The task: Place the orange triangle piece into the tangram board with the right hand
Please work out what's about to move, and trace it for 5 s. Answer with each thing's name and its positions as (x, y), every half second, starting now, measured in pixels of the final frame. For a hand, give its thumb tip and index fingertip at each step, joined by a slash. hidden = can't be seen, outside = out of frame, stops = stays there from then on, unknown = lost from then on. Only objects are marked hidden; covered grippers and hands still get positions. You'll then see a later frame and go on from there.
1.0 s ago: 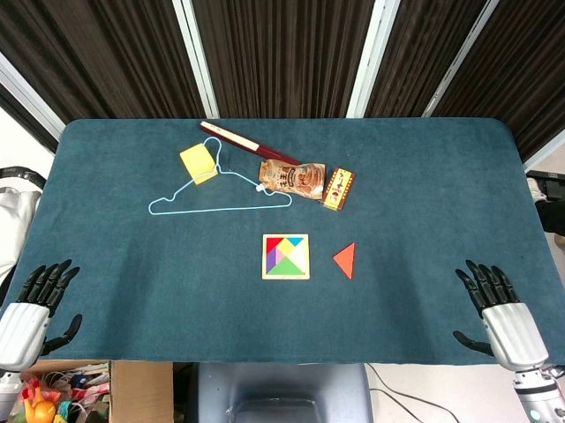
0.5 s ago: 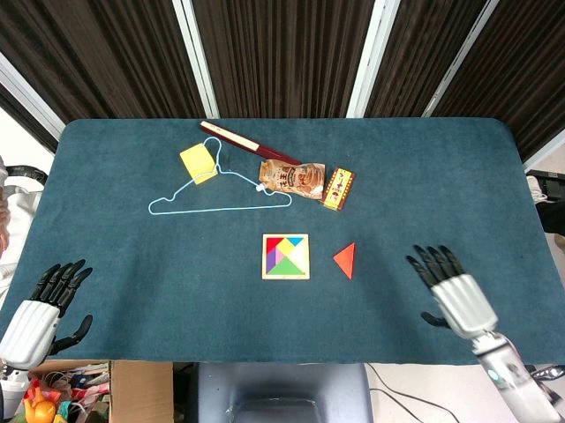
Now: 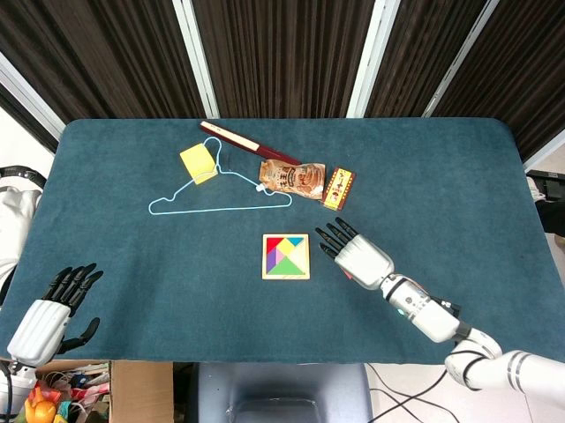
orange triangle piece: (346, 260) (346, 260) hidden (346, 260) (346, 260) (344, 260) hidden (298, 245) (298, 248) (298, 252) (298, 255)
left robot hand: (97, 319)/(102, 272) (95, 317)/(99, 269) (92, 315)/(95, 268) (92, 315)/(94, 268) (92, 315)/(96, 268) (91, 315)/(94, 268) (91, 316)/(93, 268) (86, 316)/(87, 268) stops
right robot hand: (343, 267)/(320, 245) (340, 263)/(325, 245) (339, 261)/(324, 247) (341, 262)/(327, 247) (342, 263)/(329, 247) (337, 260)/(323, 246) (316, 252)/(301, 237) (298, 253)/(285, 239) (291, 256)/(278, 242) (292, 259)/(279, 246) (292, 261)/(278, 249)

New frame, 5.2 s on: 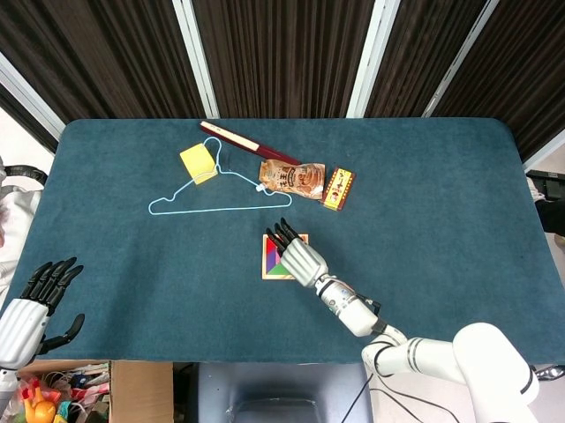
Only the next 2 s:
right robot hand: (292, 262)/(278, 250) (295, 256)/(281, 241) (301, 251)/(289, 237) (299, 253)/(286, 239) (299, 256)/(287, 241)

